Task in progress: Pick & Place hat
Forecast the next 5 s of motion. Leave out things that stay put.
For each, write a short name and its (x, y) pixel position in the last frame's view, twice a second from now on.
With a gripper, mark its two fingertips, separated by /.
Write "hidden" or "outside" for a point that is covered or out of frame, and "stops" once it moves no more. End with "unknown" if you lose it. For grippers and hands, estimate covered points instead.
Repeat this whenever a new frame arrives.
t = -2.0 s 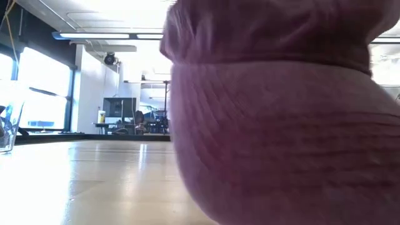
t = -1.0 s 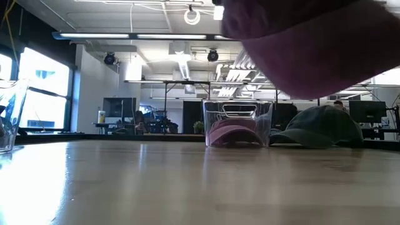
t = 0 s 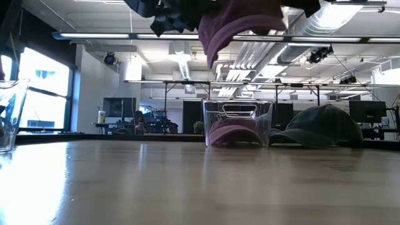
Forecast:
maroon baseball cap: (241, 22) (232, 59) (231, 80) (232, 91) (234, 105) (233, 109) (232, 112) (233, 112) (235, 117) stops
robot's left gripper: (226, 9)/(219, 1) (227, 30)/(227, 30) (232, 51)/(232, 51) (233, 59)/(233, 59) (231, 83)/(231, 81) (222, 87)/(224, 81) (213, 71)/(218, 65) (198, 99)/(199, 99) (217, 110)/(217, 110) (213, 108)/(214, 108) (212, 91)/(212, 91)
robot's right gripper: outside (239, 31)/(238, 31) (237, 55)/(237, 55) (236, 58)/(236, 59) (238, 79)/(238, 80) (236, 94)/(238, 97) (244, 76)/(248, 83) (264, 107)/(264, 107) (253, 112)/(253, 112) (252, 115)/(252, 116) (249, 93)/(251, 95)

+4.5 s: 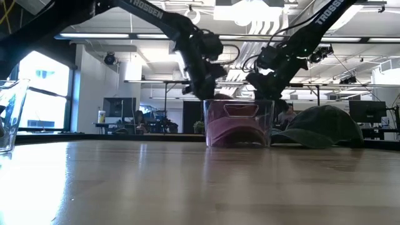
robot's left gripper: (213, 108)/(214, 108) (212, 91)/(212, 91) (214, 109)/(215, 109) (227, 85)/(227, 85) (233, 105)/(233, 105) (246, 82)/(246, 82) (227, 106)/(227, 106) (210, 104)/(210, 104) (210, 110)/(210, 110) (215, 109)/(215, 109) (215, 109)/(215, 109)
robot's right gripper: (252, 115)/(252, 116) (249, 93)/(251, 95) (251, 115)/(251, 115) (255, 88)/(256, 88) (267, 77)/(267, 77) (275, 71)/(275, 71) (273, 75)/(273, 75) (262, 116)/(262, 116) (252, 112)/(252, 112) (257, 108)/(257, 108) (248, 112)/(248, 112)

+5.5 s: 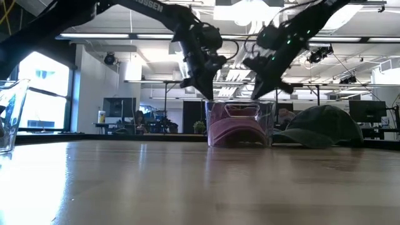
dark green baseball cap: (321, 128) (321, 128) (321, 128) (321, 127) (320, 112) (313, 66) (301, 36) (261, 66) (243, 68) (284, 86) (306, 144)
robot's left gripper: (212, 99)/(212, 99) (219, 69)/(219, 69) (207, 66)/(207, 66) (205, 63)/(205, 63) (208, 63)/(208, 63) (205, 56)/(205, 56) (190, 8)/(190, 8) outside outside outside (105, 16)/(105, 16)
robot's right gripper: (251, 102)/(251, 102) (306, 91)/(313, 93) (310, 105)/(326, 104) (305, 111)/(321, 112) (309, 112)/(314, 113) (304, 49)/(305, 49) (297, 1)/(298, 3) (259, 30)/(260, 31) (274, 58)/(274, 61) (373, 67)/(364, 91) outside

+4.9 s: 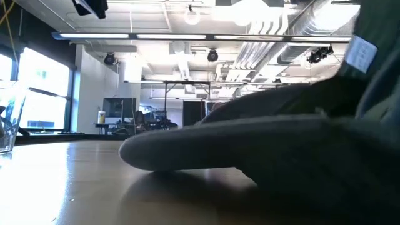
dark green baseball cap: (306, 144) (305, 145) (291, 136) (244, 94) (263, 96) (277, 99) (269, 110) (261, 120) (261, 127) (273, 128) (280, 139)
robot's left gripper: (105, 15)/(105, 15) (97, 19)/(97, 19) (98, 18)/(98, 18) (98, 19)/(98, 19) (100, 23)/(100, 23) (120, 52)/(120, 50) (135, 147)/(136, 147) (143, 143)/(144, 142) (145, 109)/(145, 109) (94, 106)/(94, 106) (111, 98)/(110, 98)
robot's right gripper: outside (237, 38)/(247, 70) (234, 104)/(241, 126) (249, 120)/(251, 121) (253, 90)/(272, 101) outside (301, 39)/(299, 43) (255, 108)/(255, 109) (278, 45)/(278, 46) (301, 107)/(301, 107) (260, 88)/(260, 88)

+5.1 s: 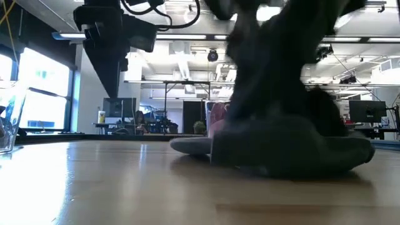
dark green baseball cap: (280, 142) (249, 136) (249, 133) (250, 130) (235, 114) (221, 90) (213, 85) (205, 81) (212, 69) (224, 64) (229, 67)
robot's left gripper: (116, 97)/(115, 96) (95, 95)/(94, 95) (102, 86)/(102, 85) (121, 98)/(121, 98) (198, 68)/(199, 67) (197, 85)/(197, 85) (216, 22)/(209, 1) (199, 70)/(188, 34) (191, 54)/(189, 48) (167, 20)/(166, 19) (170, 32)/(169, 31)
robot's right gripper: (233, 113)/(233, 114) (230, 41)/(230, 42) (352, 53)/(305, 65) (330, 161)/(300, 147) (293, 100)/(289, 102) (281, 54)/(281, 55) (262, 50)/(261, 51) (259, 43)/(259, 43) (262, 16)/(262, 18) outside outside

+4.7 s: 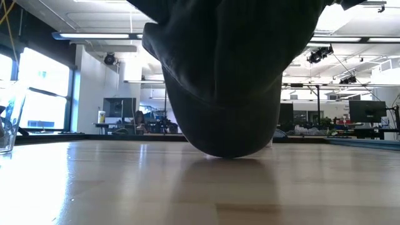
dark green baseball cap: (228, 63) (229, 71) (227, 83) (222, 100) (223, 109) (238, 92) (225, 87) (223, 98) (216, 103) (216, 103) (212, 63)
robot's left gripper: (167, 23)/(167, 22) (170, 34)/(169, 33) (166, 45)/(165, 45) (166, 47)/(165, 46) (162, 48)/(162, 48) (142, 60)/(142, 59) (119, 60)/(102, 50) (163, 30)/outside (179, 115)/(176, 105) (187, 127)/(188, 123) (167, 11)/(166, 9)
robot's right gripper: outside outside (355, 14)/(299, 27) (316, 88)/(267, 70) (255, 130)/(237, 112) (332, 88)/(329, 88) (284, 30)/(282, 31) (277, 32)/(274, 34) (254, 40)/(252, 42) (250, 39)/(248, 40) outside/(250, 6)

